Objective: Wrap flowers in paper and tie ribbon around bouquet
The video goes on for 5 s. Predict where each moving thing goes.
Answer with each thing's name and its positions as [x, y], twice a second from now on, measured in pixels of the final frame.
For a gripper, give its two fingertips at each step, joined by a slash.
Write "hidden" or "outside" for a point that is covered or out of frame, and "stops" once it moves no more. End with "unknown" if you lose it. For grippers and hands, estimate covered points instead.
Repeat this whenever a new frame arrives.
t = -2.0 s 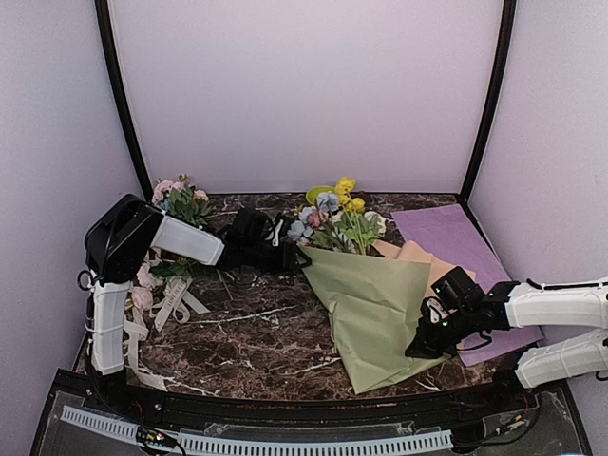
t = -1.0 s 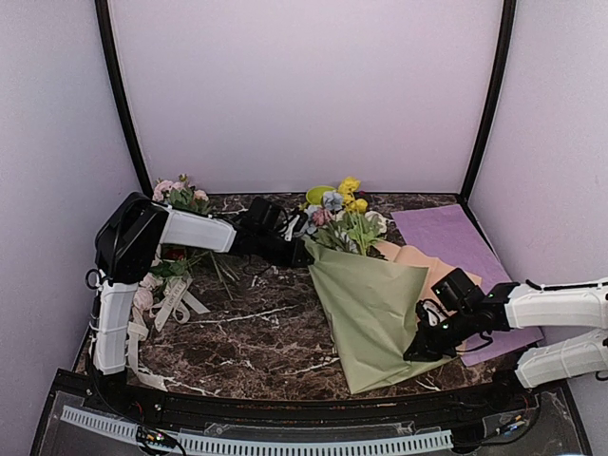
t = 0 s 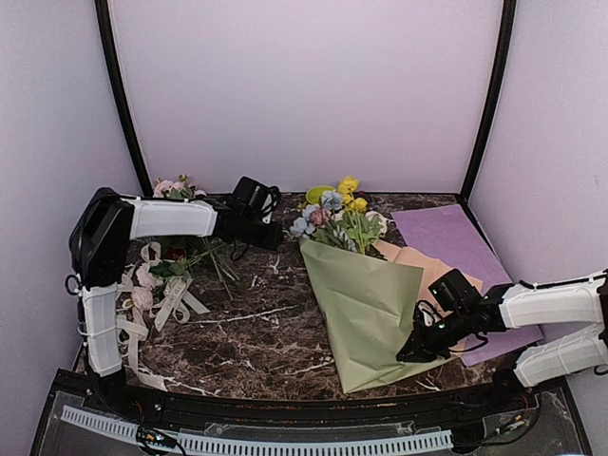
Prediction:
robot's left gripper: [272, 237]/[285, 241] [334, 321]/[340, 326] [292, 306]/[299, 309] [343, 307]/[349, 313] [340, 312]/[347, 318] [320, 286]/[328, 293] [345, 334]/[350, 345] [341, 345]/[346, 356] [342, 344]/[347, 356] [348, 354]/[352, 370] [374, 349]/[375, 364]
robot's right gripper: [400, 360]/[400, 360] [402, 361]/[402, 361] [405, 363]/[406, 363] [404, 364]/[404, 364] [397, 363]/[398, 363] [387, 355]/[387, 355] [386, 355]/[387, 355] [402, 324]/[414, 327] [383, 339]/[387, 340] [376, 346]/[378, 346] [381, 341]/[383, 341]

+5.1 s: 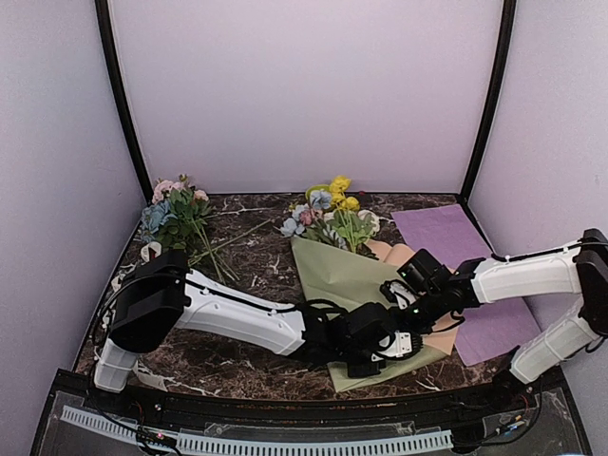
robot's left gripper: [382, 348]/[383, 361] [389, 360]/[389, 373] [387, 344]/[391, 355] [320, 295]/[328, 300] [293, 267]/[300, 270] [271, 241]/[278, 243] [294, 302]/[314, 306] [311, 326]/[326, 323] [315, 326]/[324, 323] [314, 325]/[314, 325] [297, 312]/[312, 313]

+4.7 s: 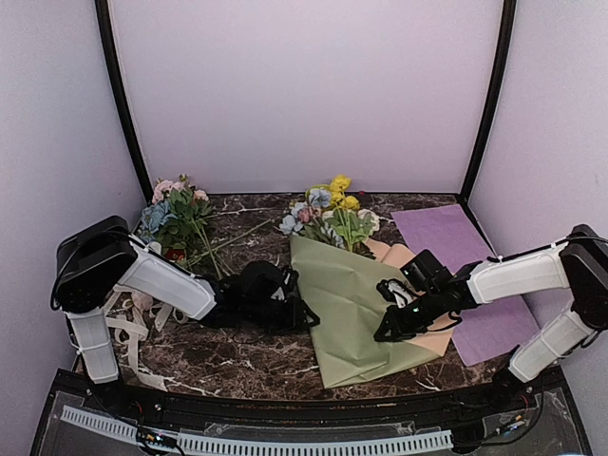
green wrapping paper: [358, 312] [358, 312] [361, 311] [363, 309] [365, 308] [367, 308] [368, 308] [370, 307] [372, 305] [371, 302] [368, 298]
peach paper sheet: [403, 295] [403, 295] [405, 295] [406, 294] [407, 294] [408, 293] [408, 292] [407, 291] [405, 288] [398, 287] [388, 286]
robot's left gripper: [307, 323]/[317, 321] [348, 314]/[361, 325] [363, 357]/[368, 371] [364, 361]/[368, 376] [371, 361]/[374, 376] [377, 362]/[379, 378] [381, 363]/[383, 378] [388, 349]/[390, 364] [385, 346]/[389, 359] [388, 346]/[392, 362] [388, 347]/[392, 363]
robot's right gripper: [377, 340]/[380, 339] [378, 339]/[381, 339] [381, 337]/[386, 337] [415, 322]/[429, 321] [426, 347]/[443, 352] [422, 357]/[440, 369] [422, 359]/[426, 362] [430, 355]/[430, 356] [433, 344]/[434, 345] [426, 325]/[426, 325] [407, 320]/[407, 320]

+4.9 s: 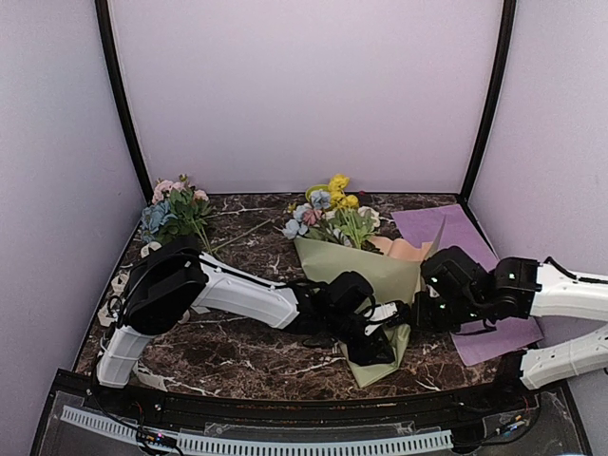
green wrapping paper: [369, 298] [366, 296] [359, 289] [353, 288] [353, 289] [352, 291] [347, 298] [345, 298] stops
peach paper sheet: [389, 286] [383, 287] [368, 291] [359, 296] [356, 297] [353, 299] [345, 303] stops
robot's left gripper: [388, 346]/[392, 363] [385, 345]/[389, 360] [376, 343]/[381, 357] [357, 321]/[368, 334] [304, 296]/[314, 297] [316, 302]/[327, 303] [317, 299]/[328, 300] [271, 262]/[291, 264] [301, 305]/[319, 305] [319, 307]/[322, 307] [314, 308]/[315, 308]
robot's right gripper: [408, 319]/[408, 320] [396, 322]/[396, 322] [375, 336]/[375, 335] [369, 348]/[370, 347] [368, 349]/[368, 349] [364, 349]/[365, 349] [346, 367]/[346, 367] [345, 367]/[345, 366] [345, 367]/[345, 366] [345, 366]/[346, 366] [345, 363]/[360, 340]

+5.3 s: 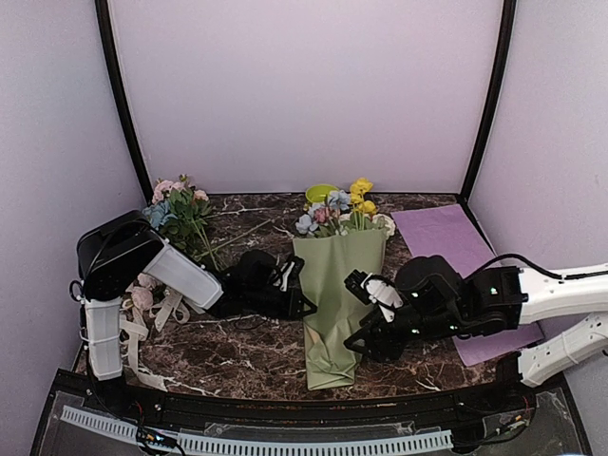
robot's left gripper: [314, 309]/[315, 309] [314, 309]/[314, 309] [314, 309]/[314, 309] [316, 302]/[317, 302] [296, 294]/[308, 298] [306, 335]/[315, 350] [315, 346]/[319, 356] [314, 363]/[315, 363] [307, 362]/[307, 362] [289, 361]/[292, 372] [331, 352]/[333, 358]
robot's right gripper: [346, 345]/[360, 325] [359, 292]/[386, 286] [373, 273]/[389, 277] [338, 284]/[345, 283] [336, 294]/[343, 294] stops

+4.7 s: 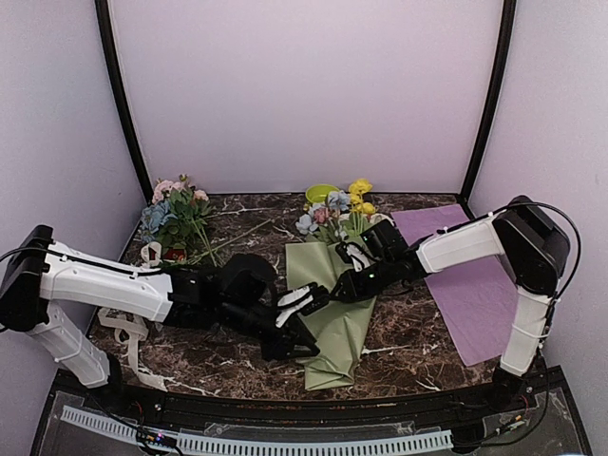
robot's left gripper: [315, 345]/[317, 354] [320, 367]/[321, 373] [317, 368]/[318, 374] [317, 369]/[318, 375] [316, 368]/[318, 374] stops
robot's right gripper: [332, 297]/[340, 296] [333, 296]/[341, 295] [335, 284]/[345, 283] [355, 356]/[358, 356] [340, 365]/[344, 362] [343, 372]/[343, 372] [358, 373]/[360, 372] [338, 374]/[340, 372] [362, 383]/[367, 380] [360, 367]/[369, 376] [345, 382]/[348, 387]

